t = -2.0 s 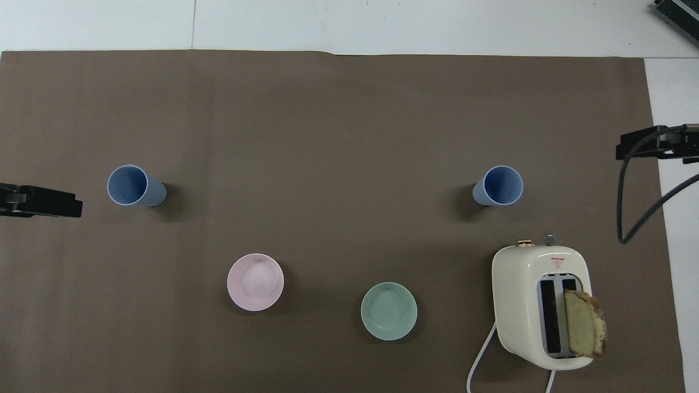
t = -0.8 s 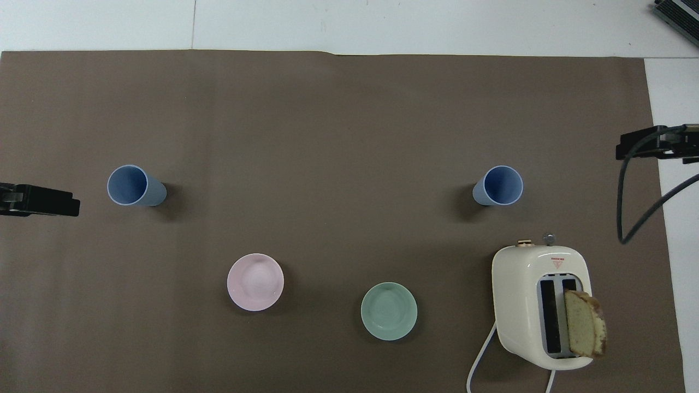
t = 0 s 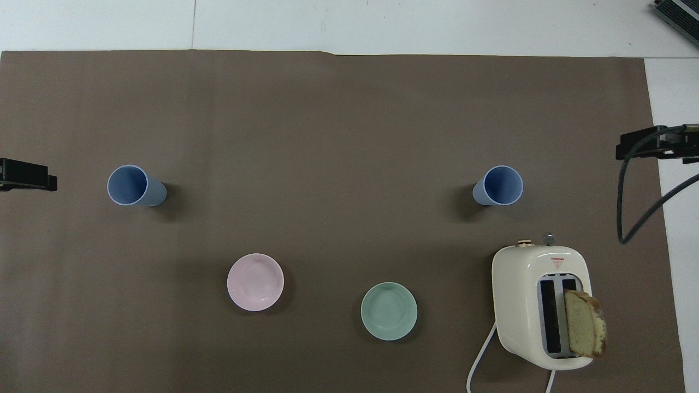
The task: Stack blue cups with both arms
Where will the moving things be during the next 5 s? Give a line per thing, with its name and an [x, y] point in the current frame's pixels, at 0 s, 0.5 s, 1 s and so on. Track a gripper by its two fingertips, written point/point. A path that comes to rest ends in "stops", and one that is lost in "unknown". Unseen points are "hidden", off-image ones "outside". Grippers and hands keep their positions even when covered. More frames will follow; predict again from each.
blue cup: [135, 187] [135, 187] [135, 187] [135, 187] [130, 174] [145, 153] [258, 156] [321, 165] [338, 175] stops
robot's left gripper: [50, 177]/outside [83, 175]/[35, 186] [114, 184]/[73, 197] [119, 191]/[94, 198] [105, 180]/[103, 180] [102, 146]/[100, 147] [225, 149]/[223, 150] [299, 168]/[297, 168] [320, 179]/[318, 179] [320, 180]/[318, 181] [322, 181]/[312, 184]

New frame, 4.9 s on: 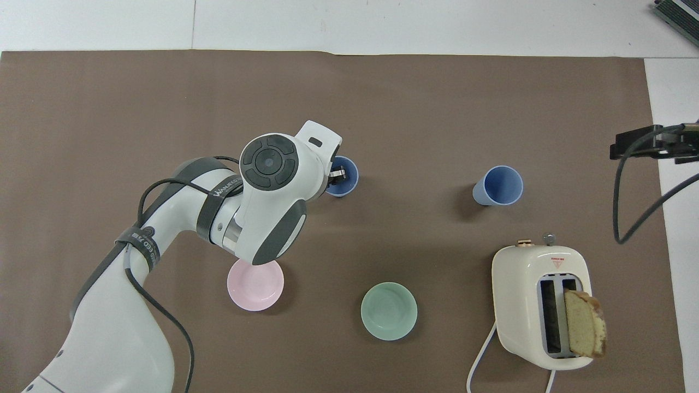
blue cup: [498, 187] [498, 187] [498, 187] [498, 187] [498, 187] [498, 187] [498, 187] [497, 185] [494, 177] [484, 164] [419, 163]
robot's left gripper: [320, 181]/[314, 183] [317, 163]/[279, 175] [252, 146]/[206, 157] [184, 151]/[132, 157] [118, 170]/[61, 168] [66, 188]/outside [63, 191]/outside stops
robot's right gripper: [677, 156]/[616, 152] [651, 157]/[595, 152] [596, 156]/[548, 153] [555, 159]/[514, 156] [547, 168]/[507, 166] [546, 176]/[506, 174] [544, 184]/[504, 183] [521, 186]/[510, 185] [513, 180]/[511, 180] [487, 158]/[485, 158] [418, 161]/[416, 161]

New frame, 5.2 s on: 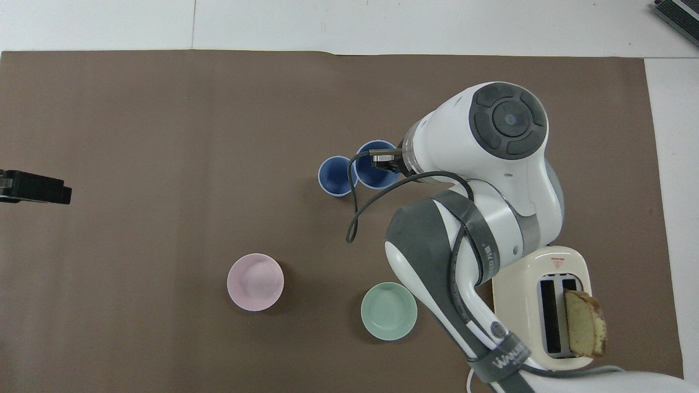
blue cup: [377, 165] [359, 168] [350, 169] [345, 170] [342, 172] stops
robot's right gripper: [401, 166]/[398, 166] [381, 169]/[379, 169] [371, 170]/[369, 170] [368, 172]/[366, 172] [364, 173]/[362, 173] [362, 173]/[360, 173] [367, 173]/[354, 174] [384, 170]/[342, 170] [430, 140]/[386, 136] [481, 132]/[433, 127] [578, 133]/[521, 137]

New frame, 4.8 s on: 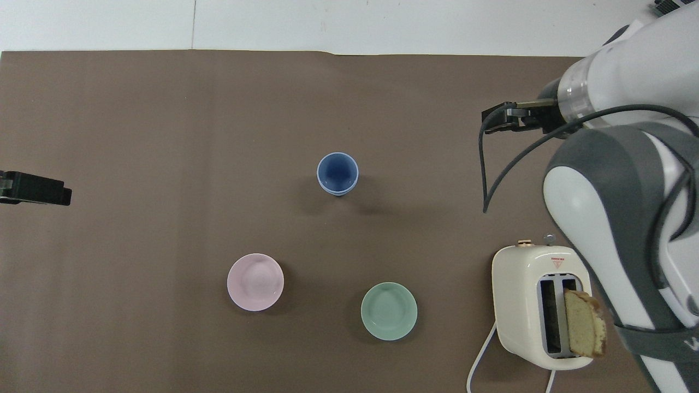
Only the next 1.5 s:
robot's right gripper: [536, 128]/[484, 128] [615, 141]/[554, 146] [651, 154]/[589, 155] [646, 155]/[585, 156]

